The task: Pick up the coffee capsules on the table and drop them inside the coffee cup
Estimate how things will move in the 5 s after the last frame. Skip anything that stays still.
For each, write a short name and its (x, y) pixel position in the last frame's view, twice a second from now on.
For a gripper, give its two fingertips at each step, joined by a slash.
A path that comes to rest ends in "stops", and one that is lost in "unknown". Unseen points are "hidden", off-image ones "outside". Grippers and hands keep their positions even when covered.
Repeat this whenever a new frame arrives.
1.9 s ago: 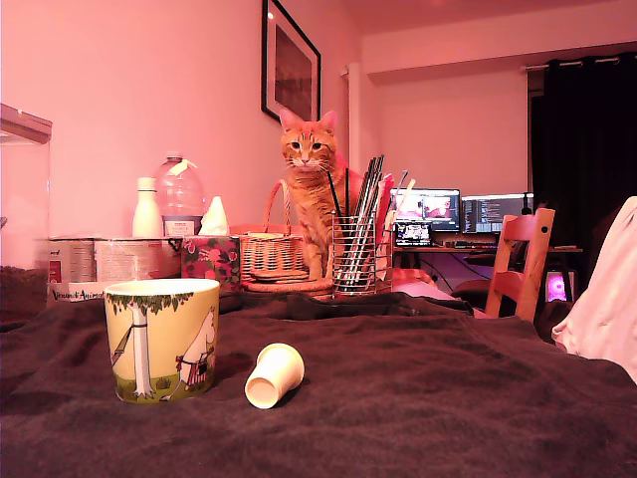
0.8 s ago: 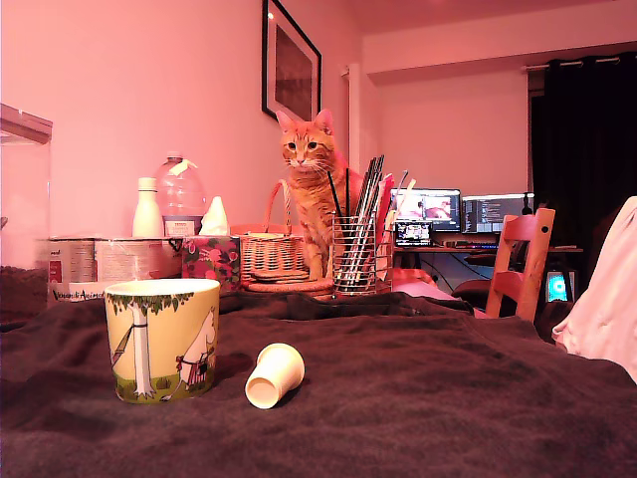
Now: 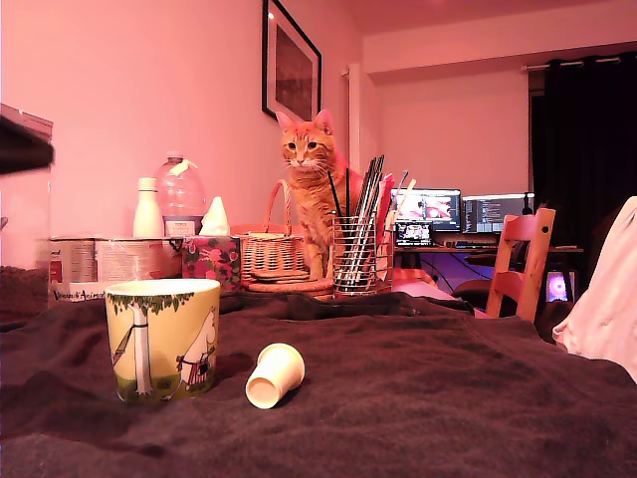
cream coffee capsule: (275, 375) (275, 375) (275, 375) (275, 375) (275, 375) (275, 375) (275, 375) (275, 375) (275, 375) (283, 374) (346, 347)
gripper: (46, 158)/(46, 158) (105, 187)/(108, 183) (122, 240)/(161, 202) (132, 274)/(185, 245) (167, 307)/(226, 287) (210, 323)/(272, 307) (249, 321)/(311, 309) (243, 353)/(303, 341) (250, 386)/(308, 375) (262, 385)/(296, 379) (312, 373)/(340, 370)

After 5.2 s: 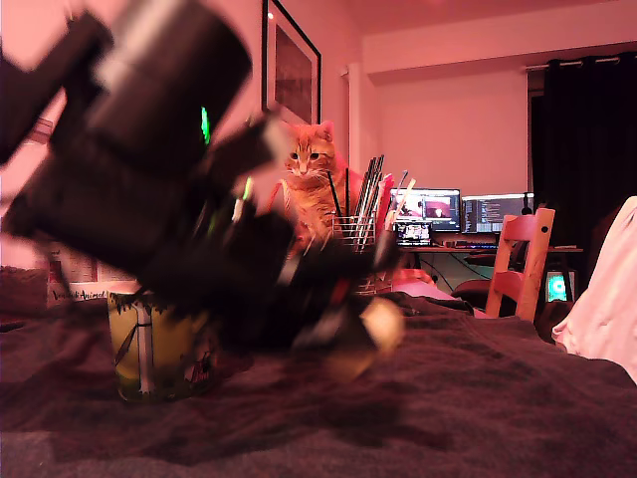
cream coffee capsule: (365, 339) (411, 170) (353, 169) (285, 193) (210, 211) (161, 231) (131, 254) (135, 254) (148, 259) hidden hidden
gripper: (345, 359)/(374, 355) (403, 189)/(431, 174) (344, 180)/(370, 170) (284, 222)/(308, 215) (192, 227)/(215, 221) (141, 240)/(163, 234) (123, 255)/(143, 248) (133, 232)/(153, 226) (145, 266)/(166, 260) (139, 274)/(166, 267) (148, 267)/(163, 263)

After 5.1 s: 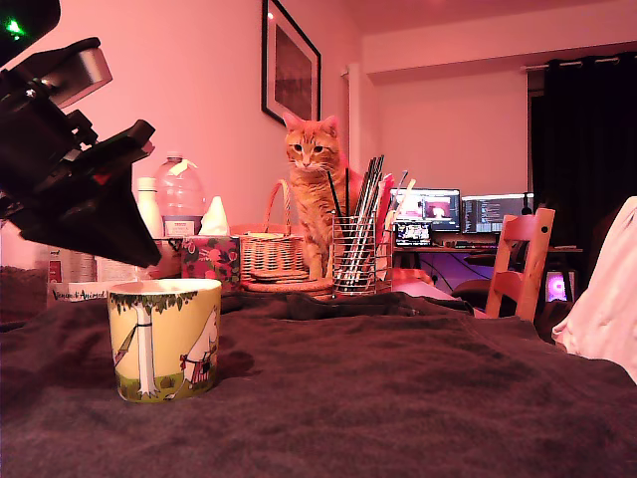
gripper: (154, 263)/(160, 261) (133, 204)/(134, 204) (73, 175)/(73, 175) (46, 135)/(47, 135) (36, 85)/(37, 85) (57, 71)/(57, 71) (94, 107)/(94, 107) (108, 179)/(108, 179) (147, 235)/(162, 223) (201, 257)/(247, 240) (227, 344)/(279, 344)

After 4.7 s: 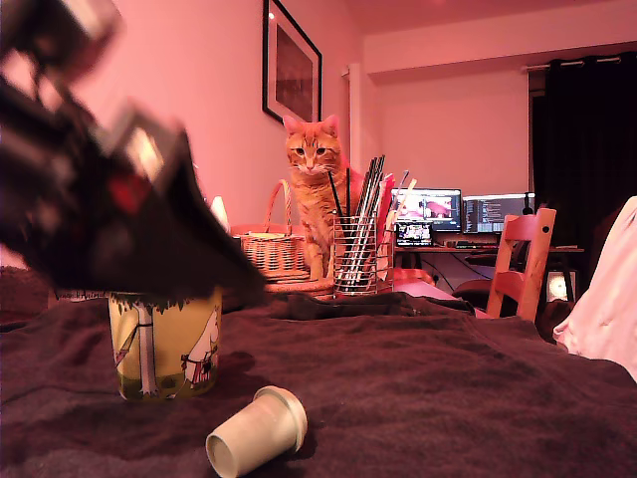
pale green coffee capsule: (258, 431) (258, 431) (258, 431) (258, 431) (263, 433) (270, 416) (309, 350) (282, 260) (210, 243) (181, 239) (165, 235)
gripper: (215, 295)/(265, 285) (227, 379)/(280, 384) (228, 401)/(276, 406) (213, 435)/(261, 444) (238, 446)/(286, 458) (252, 444)/(278, 450) (302, 397)/(325, 401) (285, 273)/(304, 272) (206, 255)/(224, 254) (149, 266)/(167, 265) (157, 252)/(175, 250)

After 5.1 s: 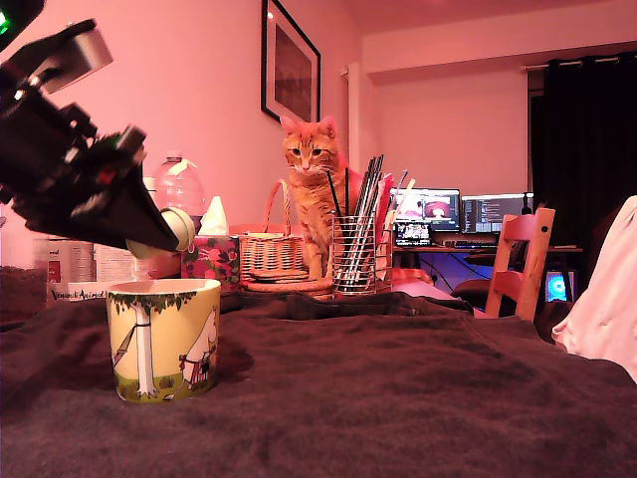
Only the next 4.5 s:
pale green coffee capsule: (161, 234) (158, 246) hidden hidden hidden hidden hidden hidden hidden hidden
gripper: (158, 248)/(176, 245) (154, 263)/(173, 260) (151, 264)/(172, 261) (143, 266)/(181, 260) (168, 245)/(179, 243) (162, 222)/(162, 222) (105, 204)/(105, 204) (8, 213)/(9, 213) outside outside

